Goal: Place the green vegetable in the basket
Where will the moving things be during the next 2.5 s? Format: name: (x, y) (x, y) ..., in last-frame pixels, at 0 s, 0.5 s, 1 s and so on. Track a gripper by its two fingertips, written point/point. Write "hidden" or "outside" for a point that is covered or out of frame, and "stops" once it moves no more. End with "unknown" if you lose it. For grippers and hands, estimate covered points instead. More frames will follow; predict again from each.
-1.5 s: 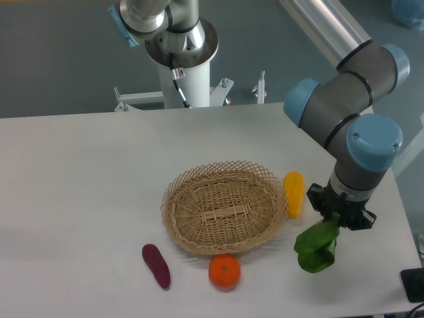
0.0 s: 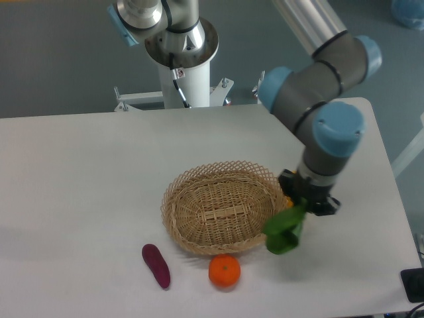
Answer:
green leafy bok choy: (288, 226) (251, 213) (233, 212) (229, 216) stops
gripper: (308, 212)/(297, 205) (268, 201)/(259, 193) (254, 204)/(241, 191) (264, 210)/(237, 187) (301, 220)/(269, 197) (344, 229)/(308, 205)

